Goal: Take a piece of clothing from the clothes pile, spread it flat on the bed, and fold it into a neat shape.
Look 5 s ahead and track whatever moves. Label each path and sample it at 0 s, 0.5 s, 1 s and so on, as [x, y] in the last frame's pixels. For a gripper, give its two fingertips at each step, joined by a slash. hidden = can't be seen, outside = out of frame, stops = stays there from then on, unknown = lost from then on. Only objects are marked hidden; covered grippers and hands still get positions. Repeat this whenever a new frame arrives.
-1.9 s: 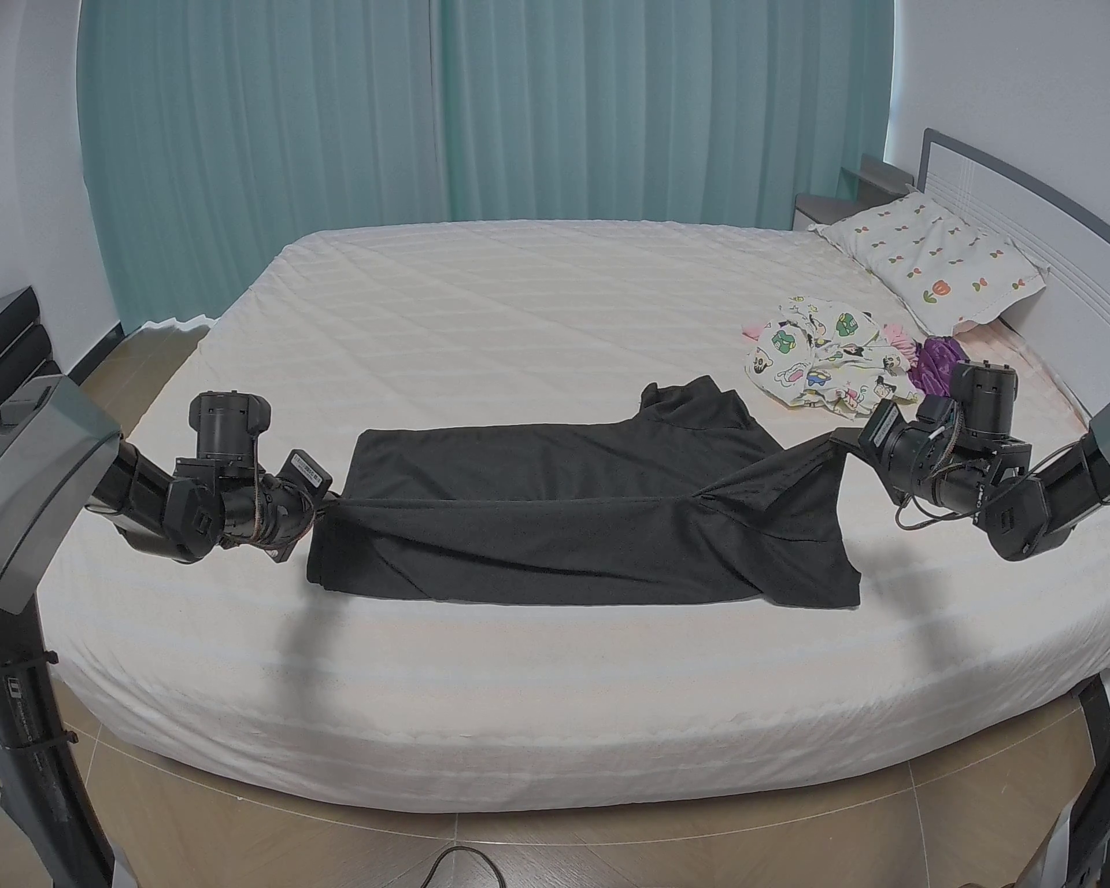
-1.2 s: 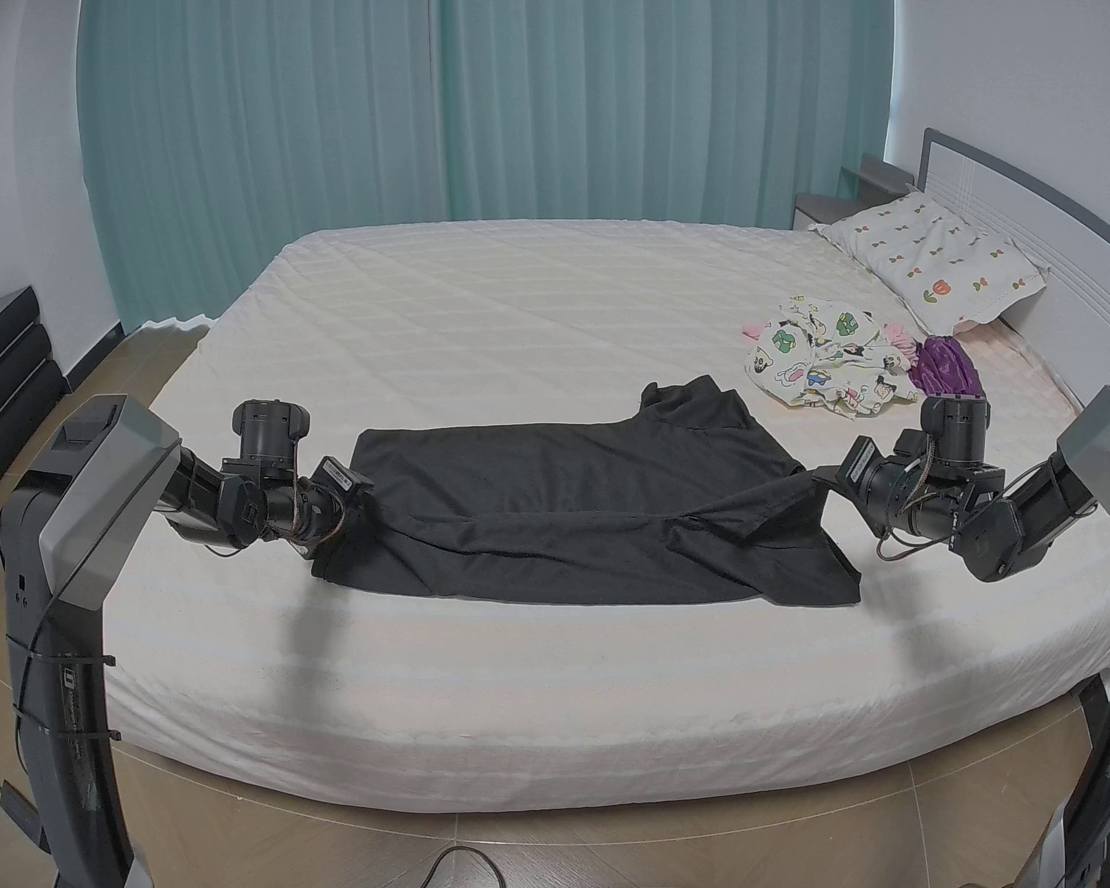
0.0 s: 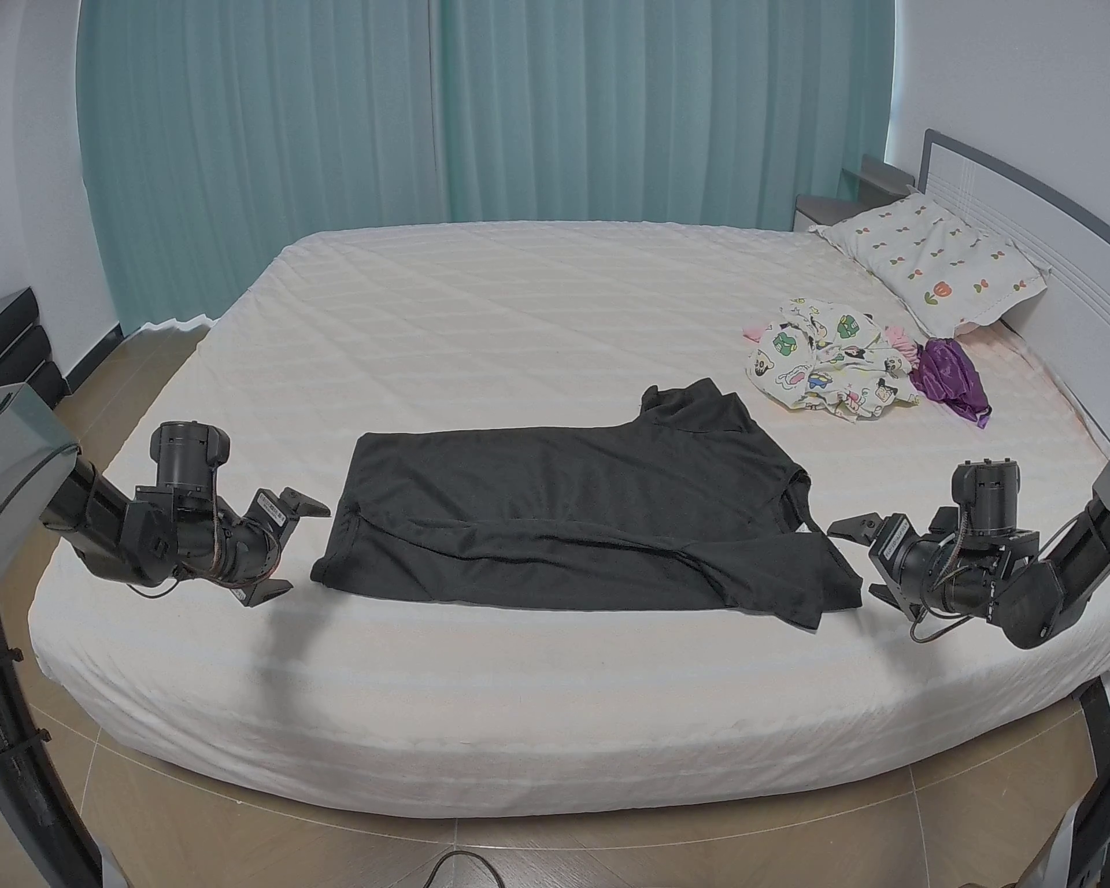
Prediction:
black T-shirt: [604, 517] [607, 567] [607, 597] [607, 597] [607, 597] [607, 596] [607, 593] stops
robot's left gripper: [292, 583]/[330, 514] [291, 598]/[326, 527] [300, 578]/[342, 514] [316, 605]/[372, 570] [323, 601]/[382, 578] [354, 599]/[361, 597] [339, 584]/[342, 582] [339, 580]/[342, 578] [340, 577]/[343, 575] [340, 581]/[343, 578] [343, 589]/[346, 586]
robot's right gripper: [834, 525]/[873, 582] [845, 544]/[879, 601] [843, 560]/[879, 616] [834, 574]/[872, 627] [828, 578]/[865, 630] [826, 580]/[864, 630] [818, 584]/[859, 627] [804, 582]/[846, 624] [813, 607]/[815, 609] [837, 565]/[839, 567] [833, 535]/[835, 537]

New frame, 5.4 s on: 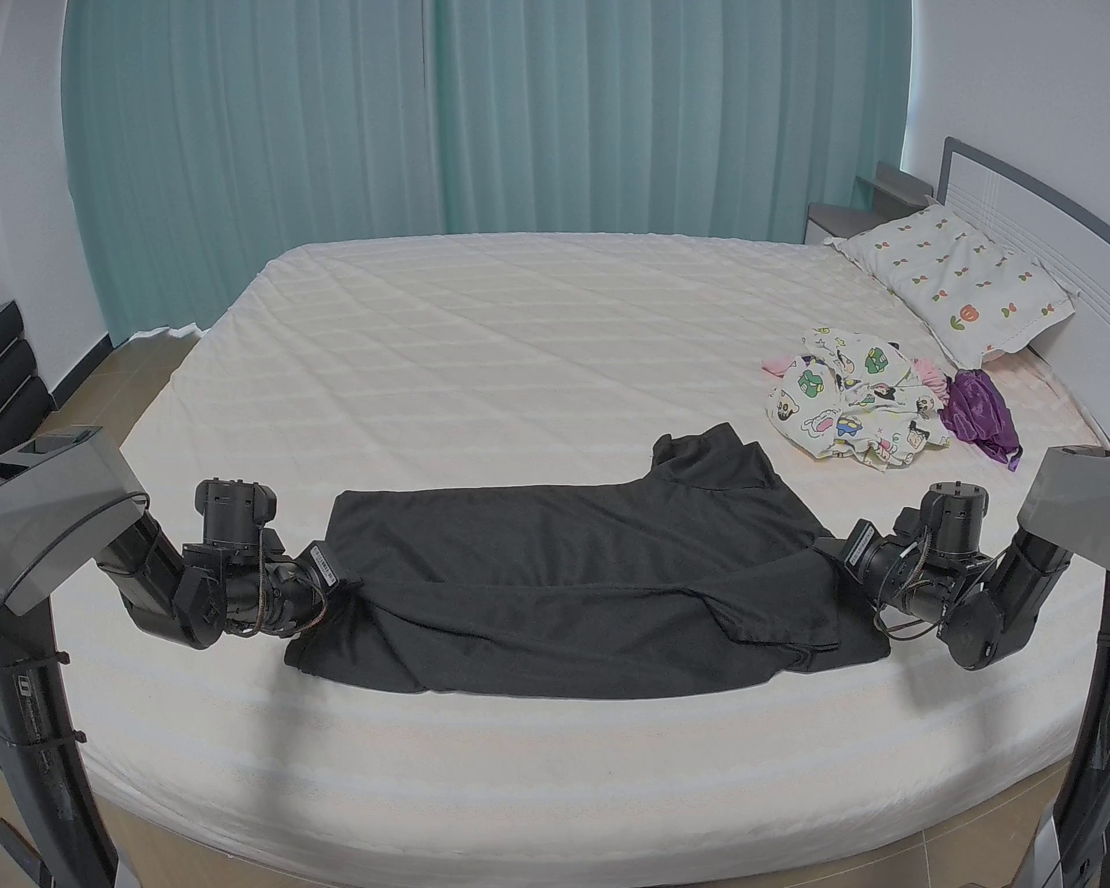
robot's left gripper: [345, 590]/[356, 580] [294, 586]/[338, 532] [291, 616]/[334, 568] [290, 621]/[342, 591] [305, 648]/[313, 646] [287, 661]/[291, 660] [251, 647]/[309, 625] [286, 589]/[340, 544] [313, 607]/[369, 566] [332, 585]/[336, 582] [324, 568]/[327, 565]
robot's right gripper: [820, 538]/[825, 543] [820, 511]/[854, 558] [842, 548]/[874, 599] [836, 556]/[869, 607] [832, 561]/[866, 611] [829, 565]/[863, 615] [827, 565]/[862, 615] [829, 564]/[863, 614] [826, 571]/[860, 621] [826, 569]/[860, 618] [816, 565]/[851, 613]

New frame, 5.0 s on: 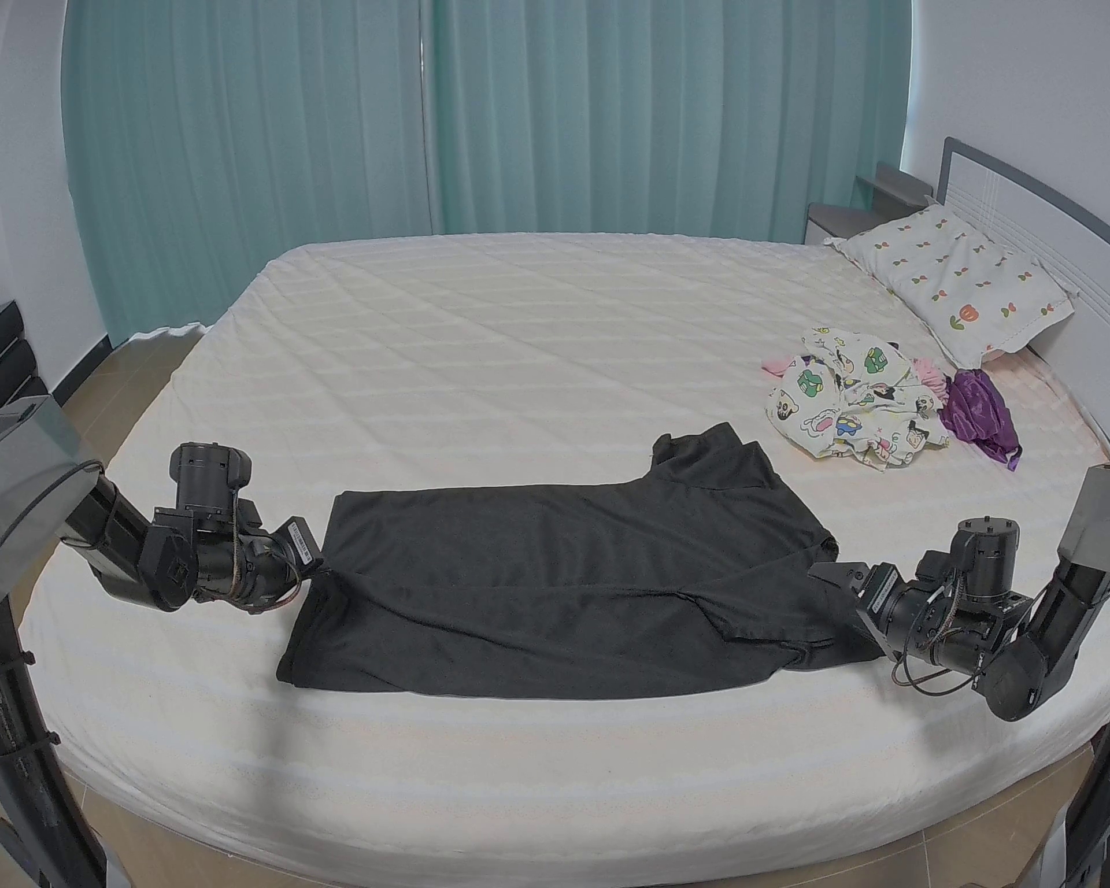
robot's left gripper: [324, 568]/[327, 565] [318, 566]/[329, 556] [315, 596]/[364, 552] [327, 576]/[330, 573] [322, 573]/[325, 570] [323, 573]/[326, 570] [323, 573]/[326, 570] [323, 572]/[326, 570] [323, 576]/[325, 573] [311, 590]/[339, 560] [272, 606]/[315, 552]
robot's right gripper: [816, 565]/[851, 613] [813, 564]/[848, 613] [812, 568]/[847, 617] [810, 569]/[846, 617] [801, 566]/[836, 611] [794, 542]/[829, 587] [790, 534]/[823, 578] [808, 548]/[810, 550] [814, 528]/[816, 531] [801, 510]/[825, 546] [843, 510]/[869, 565]

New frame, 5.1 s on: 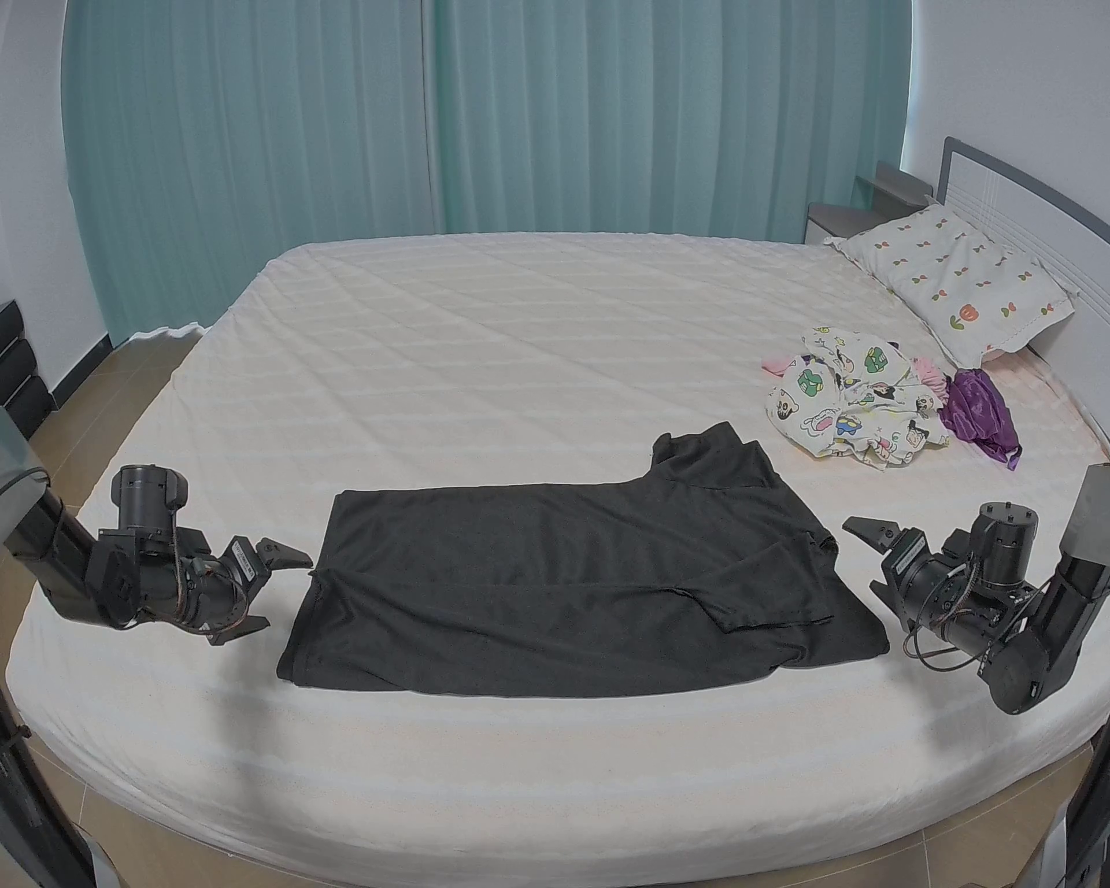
black T-shirt: [600, 583] [598, 550] [598, 545] [600, 545] [600, 541] [598, 541] [600, 547] [600, 571] [600, 600] stops
robot's left gripper: [269, 619]/[312, 563] [291, 654]/[327, 580] [334, 668]/[373, 599] [337, 624]/[360, 559] [330, 604]/[331, 600] [325, 602]/[326, 598] [318, 610]/[320, 606] [306, 642]/[308, 638] [302, 703]/[305, 697] [267, 703]/[301, 637] [281, 620]/[333, 570]
robot's right gripper: [850, 519]/[875, 578] [851, 549]/[870, 617] [834, 563]/[859, 630] [821, 571]/[844, 639] [803, 571]/[826, 638] [800, 566]/[812, 601] [829, 593]/[830, 597] [848, 628]/[849, 632] [852, 659]/[854, 663] [863, 610]/[891, 670] [890, 590]/[919, 645]

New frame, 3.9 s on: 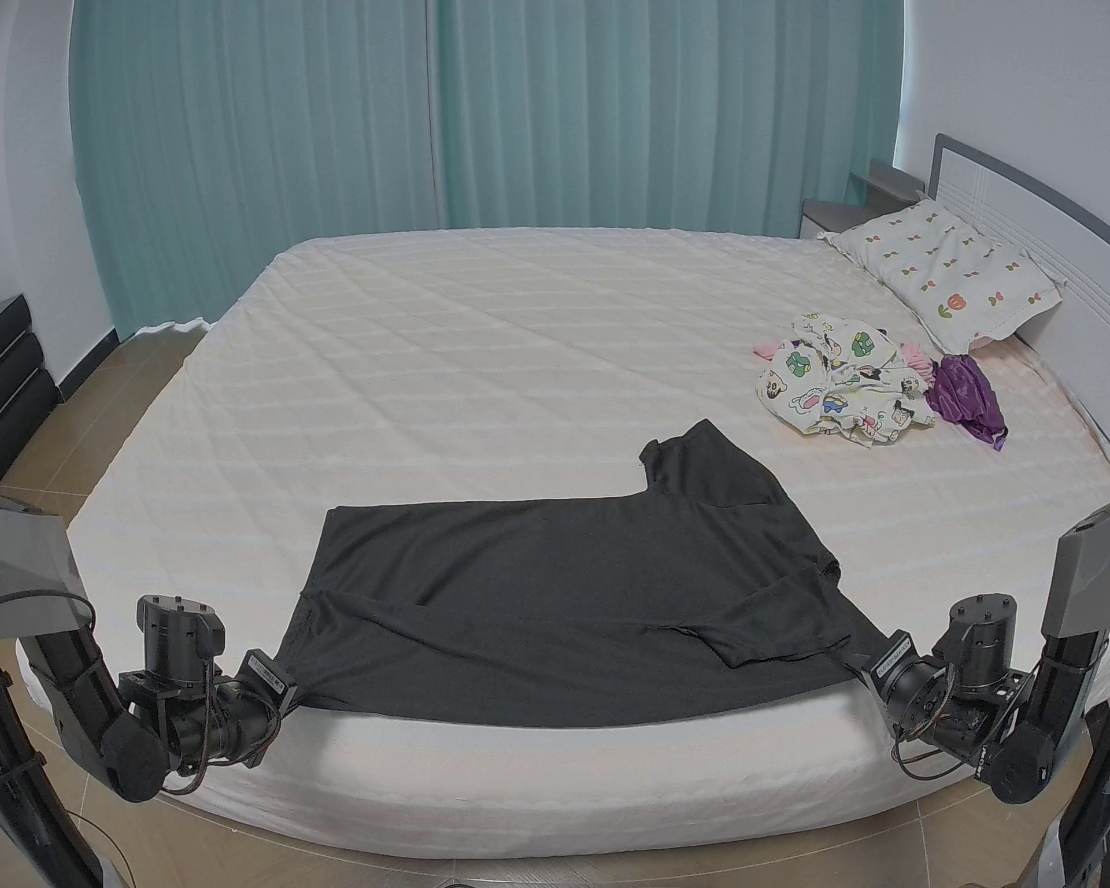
robot's left gripper: [301, 695]/[303, 691] [273, 724]/[309, 658] [274, 627]/[319, 570] [290, 597]/[351, 576] [317, 595]/[339, 588] [313, 591]/[316, 590] [281, 584]/[320, 570] [287, 588]/[344, 566] [302, 600]/[358, 583] [329, 599]/[332, 598] [291, 595]/[295, 593]
robot's right gripper: [853, 656]/[855, 660] [851, 622]/[879, 681] [891, 589]/[920, 646] [881, 596]/[913, 644] [873, 599]/[908, 644] [840, 569]/[878, 605] [803, 546]/[848, 573] [798, 551]/[844, 575] stops

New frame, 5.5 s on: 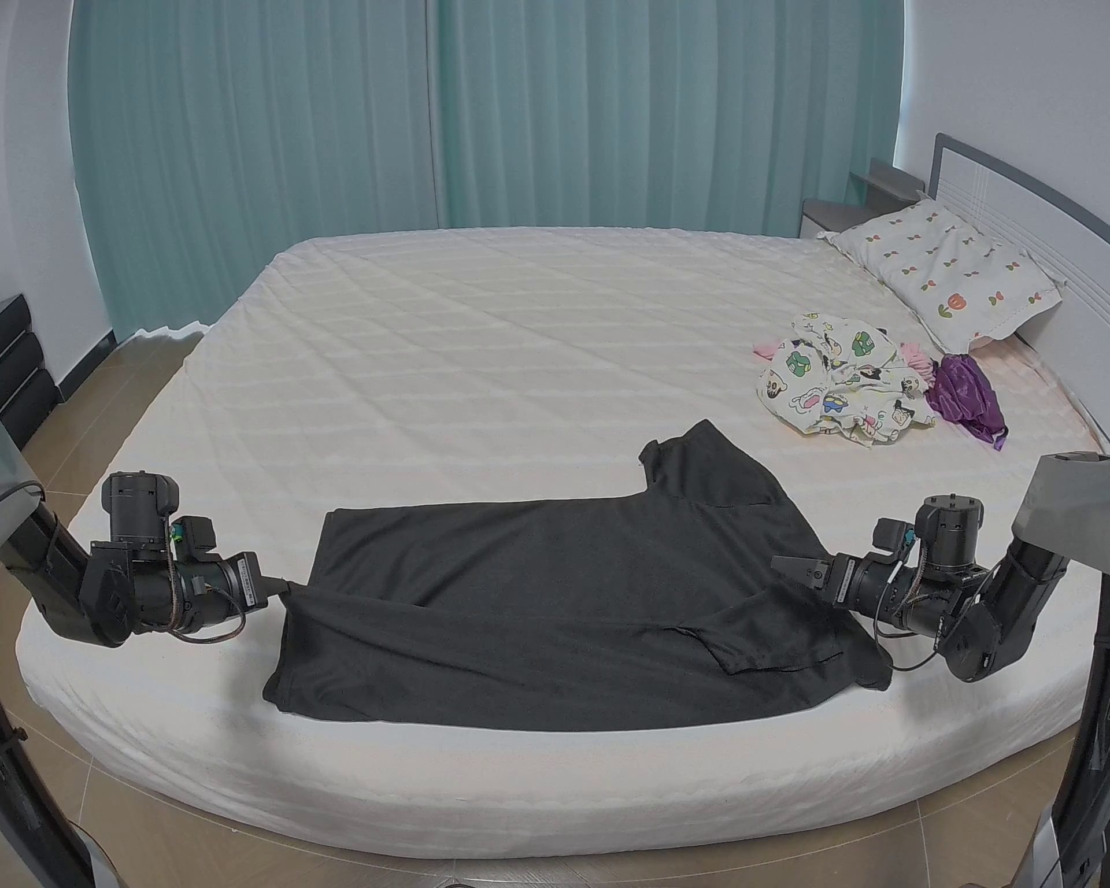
robot's left gripper: [282, 587]/[286, 586] [281, 586]/[284, 585] [281, 586]/[284, 585] [273, 584]/[277, 583] [267, 585]/[270, 584] [268, 589]/[271, 587] [268, 587]/[272, 586] [261, 587]/[264, 586] [242, 608]/[245, 606] [229, 644]/[232, 643] [227, 660]/[230, 659]
robot's right gripper: [777, 556]/[826, 566] [769, 559]/[819, 564] [793, 566]/[795, 566] [814, 556]/[816, 556] [788, 544]/[826, 551] [762, 558]/[811, 562] [789, 574]/[791, 574] [814, 559]/[816, 559] [877, 579]/[879, 579] [913, 600]/[915, 600] [910, 629]/[912, 629]

